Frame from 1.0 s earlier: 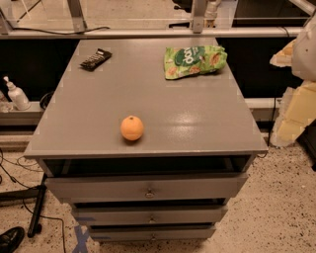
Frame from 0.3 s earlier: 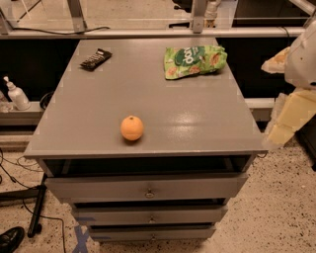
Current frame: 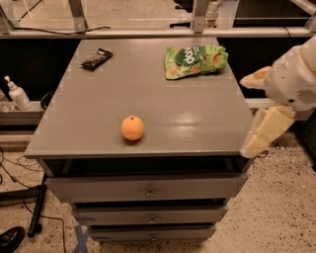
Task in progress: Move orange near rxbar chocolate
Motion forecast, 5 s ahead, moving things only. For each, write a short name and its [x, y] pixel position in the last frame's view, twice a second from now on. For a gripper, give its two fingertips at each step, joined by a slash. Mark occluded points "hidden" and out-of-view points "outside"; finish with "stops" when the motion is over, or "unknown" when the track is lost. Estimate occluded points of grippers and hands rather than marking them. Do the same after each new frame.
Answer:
orange: [132, 128] [132, 128] [132, 128] [132, 128] [132, 128] [132, 128] [132, 128] [134, 123] [136, 111] [133, 106] [121, 90]
white gripper with yellow fingers: [241, 82]/[245, 154] [208, 95]/[210, 160] [183, 99]/[180, 160] [164, 100]/[156, 157] [150, 102]/[140, 157] [136, 104]/[123, 157] [123, 114]/[114, 144] [123, 111]/[117, 132] [124, 101]/[120, 118] [121, 96]/[117, 112] [111, 82]/[106, 95]

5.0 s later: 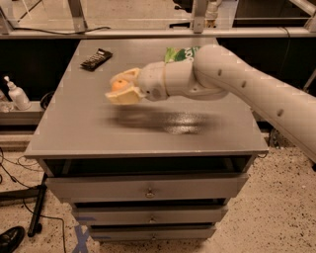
orange: [121, 90] [104, 64] [99, 55] [99, 54] [101, 56] [103, 58] [104, 59] stops
white gripper with yellow fingers: [111, 82]/[106, 95] [95, 57]/[90, 70] [91, 48]/[85, 61] [91, 48]/[86, 58] [94, 50]/[88, 61] [97, 52]/[91, 63] [98, 52]/[92, 63] [102, 51]/[93, 67] [113, 44]/[92, 78] [115, 45]/[94, 78] [126, 38]/[105, 75]

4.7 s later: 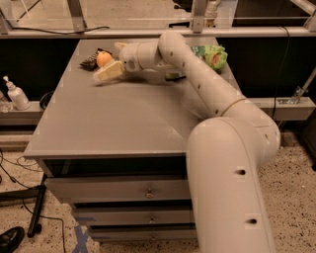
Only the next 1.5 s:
white gripper with yellow fingers: [116, 45]/[95, 78] [131, 35]/[110, 73] [146, 25]/[126, 69] [156, 18]/[136, 66]

